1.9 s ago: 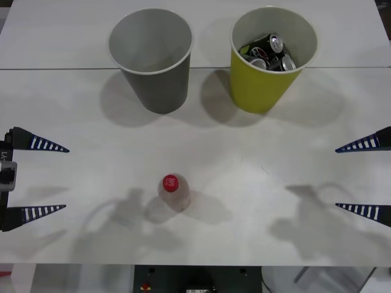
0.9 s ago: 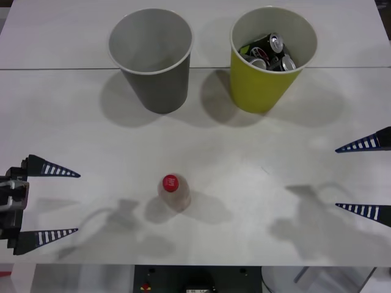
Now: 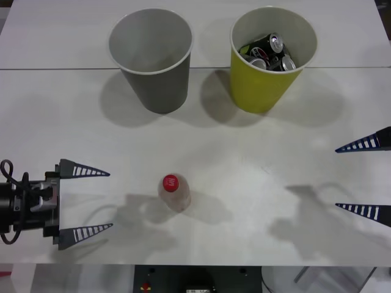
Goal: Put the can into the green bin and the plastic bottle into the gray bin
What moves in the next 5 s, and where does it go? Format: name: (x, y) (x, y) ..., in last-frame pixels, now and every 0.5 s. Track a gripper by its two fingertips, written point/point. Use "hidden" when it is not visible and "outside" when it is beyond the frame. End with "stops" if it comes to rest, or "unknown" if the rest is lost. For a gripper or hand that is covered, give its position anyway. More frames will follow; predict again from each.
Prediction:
clear plastic bottle with red cap: (175, 193) (175, 193) (175, 193) (175, 193) (175, 193) (181, 192) (184, 191) (173, 180) (145, 166) (107, 151) (77, 121)
robot's left gripper: (111, 224)/(108, 178) (133, 220)/(127, 175) (156, 216)/(149, 174) (179, 213)/(171, 171) (196, 209)/(188, 167) (199, 201)/(194, 175) (200, 194)/(198, 184) (189, 184)/(187, 175) (160, 170)/(157, 161) (121, 156)/(118, 147) (93, 126)/(89, 119)

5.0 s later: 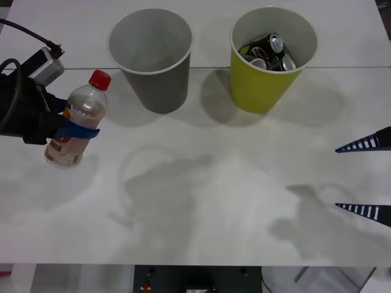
clear plastic bottle with red cap: (77, 121) (69, 73) (95, 27) (136, 4) (156, 7) (152, 43) (150, 68) (151, 71) stops
robot's left gripper: (93, 126)/(89, 119) (85, 80)/(80, 72) (112, 28)/(107, 21) (150, 3)/outside (168, 4)/outside (177, 10)/outside (132, 21)/outside (89, 44)/(73, 16) (67, 88)/(54, 51) (57, 138)/(50, 91) (54, 173)/(55, 124)

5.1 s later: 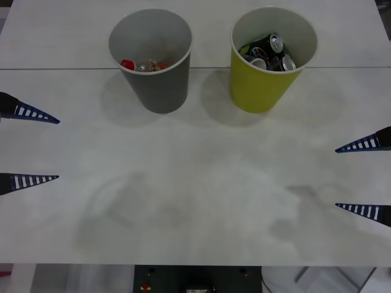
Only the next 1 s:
robot's left gripper: (54, 178)/(55, 127) (59, 203)/(63, 150) (52, 210)/(60, 157)

